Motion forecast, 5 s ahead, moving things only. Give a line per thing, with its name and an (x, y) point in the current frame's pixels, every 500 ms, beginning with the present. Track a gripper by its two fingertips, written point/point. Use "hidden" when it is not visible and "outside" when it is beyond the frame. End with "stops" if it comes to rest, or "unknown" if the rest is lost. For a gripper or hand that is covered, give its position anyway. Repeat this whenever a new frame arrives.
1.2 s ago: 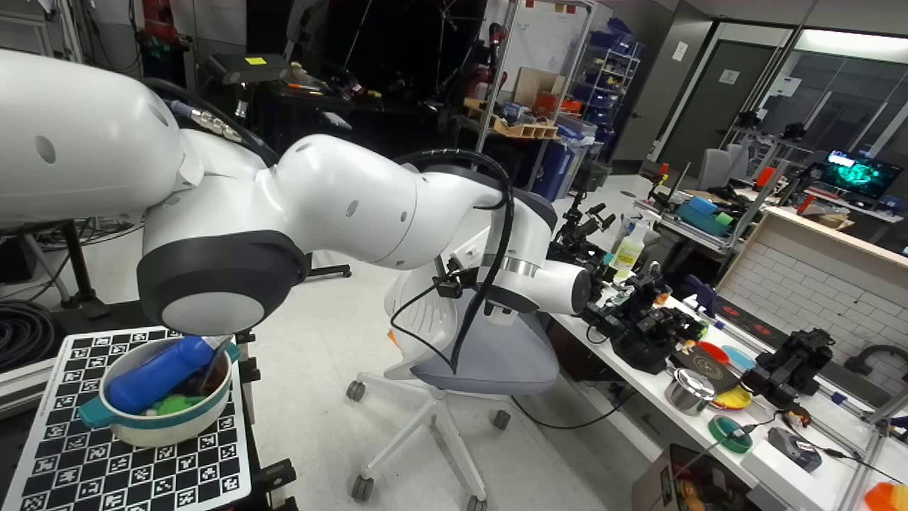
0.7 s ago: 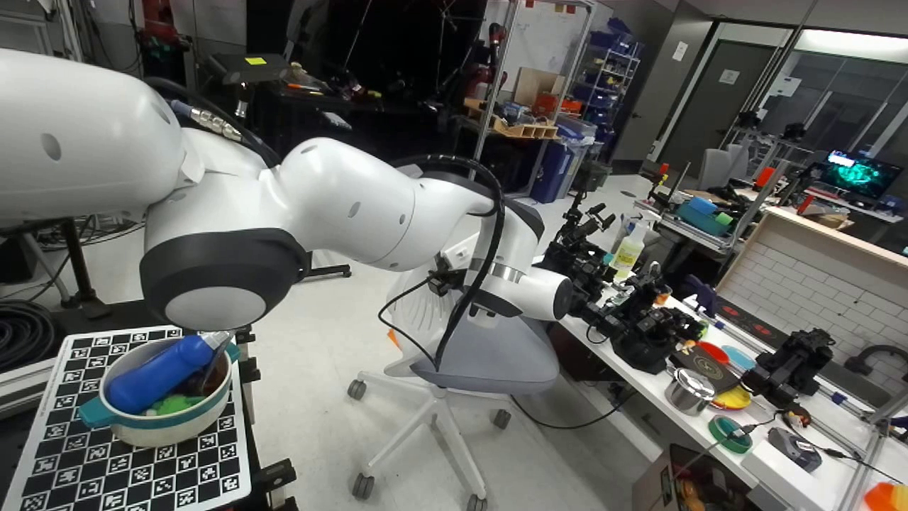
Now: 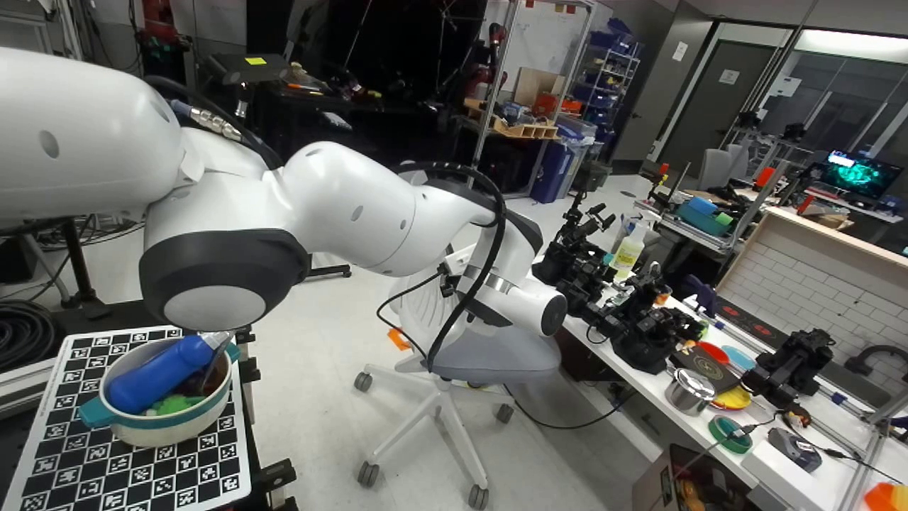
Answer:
grey and white office chair: (460, 328) (460, 329) (454, 342) (447, 352) (448, 356) (441, 358) (433, 359) (424, 357) stops
white and teal bowl: (165, 393) (165, 393) (165, 393) (165, 393) (165, 393) (165, 393) (165, 393) (153, 396) (141, 402) (146, 410) (149, 416)
blue bottle: (166, 370) (166, 370) (166, 370) (166, 370) (166, 370) (166, 370) (166, 370) (154, 374) (143, 379) (154, 386) (163, 390)
green toy: (175, 405) (175, 405) (175, 405) (175, 405) (175, 405) (175, 405) (175, 405) (165, 408) (150, 415) (138, 425) (129, 431)
metal utensil: (217, 356) (217, 356) (217, 356) (217, 356) (217, 356) (217, 356) (217, 356) (207, 358) (198, 363) (206, 384) (207, 406)
gripper: (442, 275)/(447, 273) (442, 279)/(447, 276) (439, 292)/(443, 290) (426, 306)/(431, 303) (402, 306)/(408, 304) (378, 298)/(384, 296) (363, 286)/(369, 284) (340, 334)/(363, 329) (332, 367)/(376, 348) (385, 360)/(428, 330) (431, 341)/(467, 301)

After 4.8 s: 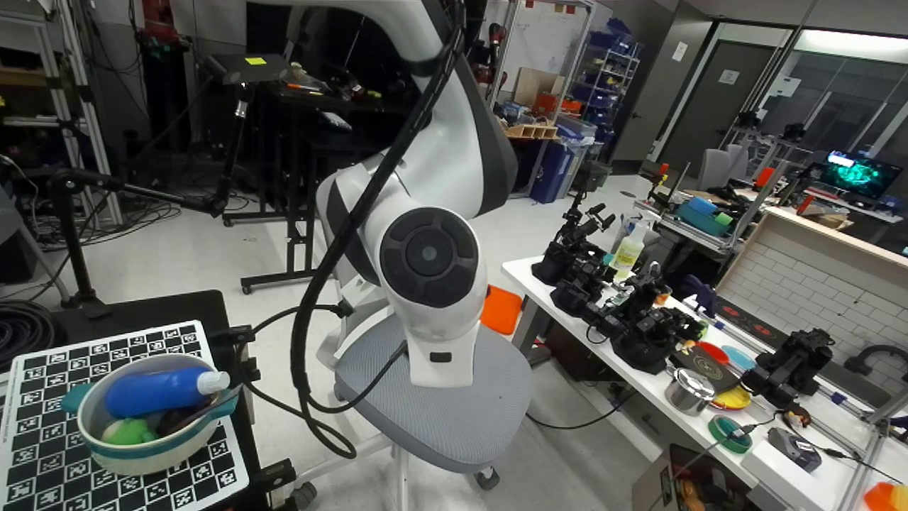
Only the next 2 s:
gripper: (426, 348)/(465, 310) (426, 327)/(458, 285) (444, 276)/(467, 227) (411, 255)/(430, 205) (409, 256)/(428, 206)

